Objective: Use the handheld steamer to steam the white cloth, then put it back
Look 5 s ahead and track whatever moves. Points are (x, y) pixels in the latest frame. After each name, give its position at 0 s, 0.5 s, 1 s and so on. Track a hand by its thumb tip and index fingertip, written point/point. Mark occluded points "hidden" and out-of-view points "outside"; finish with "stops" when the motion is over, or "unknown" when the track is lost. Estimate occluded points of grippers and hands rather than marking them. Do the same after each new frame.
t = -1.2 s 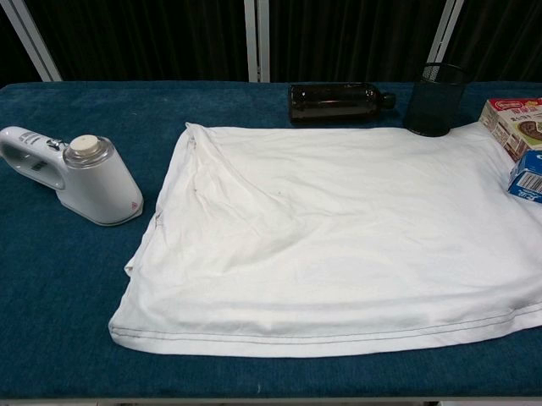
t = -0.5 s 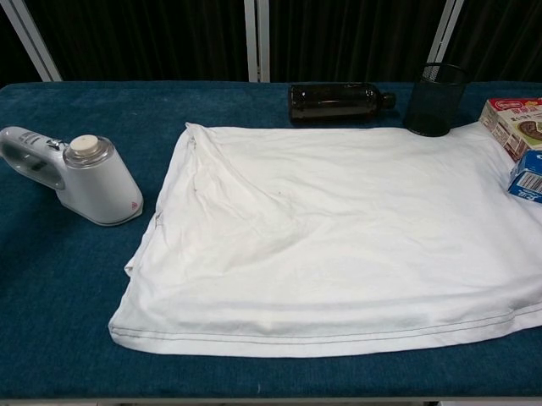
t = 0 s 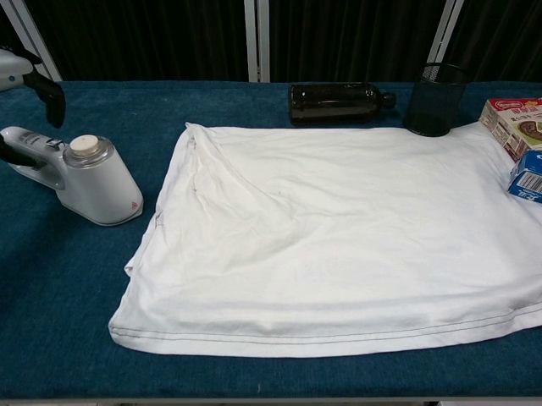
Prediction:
white handheld steamer: (81, 176) (81, 176) (82, 176) (82, 177) (80, 180) (84, 172) (96, 132) (167, 141) (232, 171) (247, 185) (221, 167)
left robot hand: (36, 163)/(58, 127) (49, 182)/(62, 148) (56, 196)/(64, 156) (58, 199)/(60, 164) (59, 202)/(53, 170) (62, 197)/(55, 165) (78, 169)/(64, 133) (142, 166)/(140, 132) (200, 183)/(211, 151) (217, 200)/(231, 167) (194, 187)/(204, 152)
right robot hand: outside outside outside outside outside outside outside outside outside (469, 248)/(397, 223) (456, 269)/(388, 245)

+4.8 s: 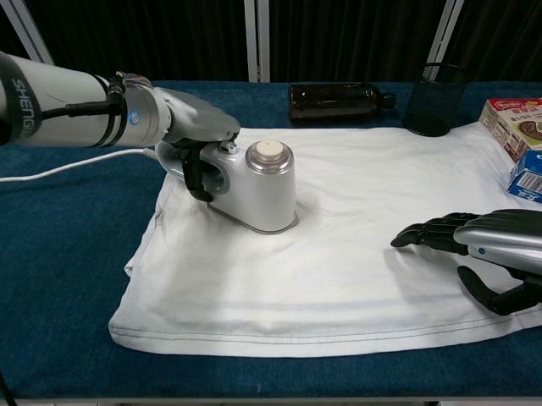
white handheld steamer: (240, 181) (192, 145) (244, 188) (198, 171) (208, 132) (231, 159) (211, 180) (146, 170) (84, 144) (77, 158) (75, 164)
left robot hand: (211, 200)/(224, 165) (169, 168)/(174, 133) (216, 207)/(225, 171) (174, 191)/(182, 157) (189, 162)/(188, 127) (209, 181)/(214, 148) (186, 202)/(194, 168) (122, 198)/(123, 162) (66, 176)/(57, 139) (69, 181)/(61, 138) (61, 163)/(57, 110)
right robot hand: (460, 268)/(391, 244) (451, 270)/(384, 246) (451, 270)/(385, 248) (449, 267)/(384, 244) (445, 267)/(379, 244) (445, 267)/(381, 244) (448, 265)/(383, 242) (479, 230)/(411, 203) (522, 182)/(447, 149) outside outside

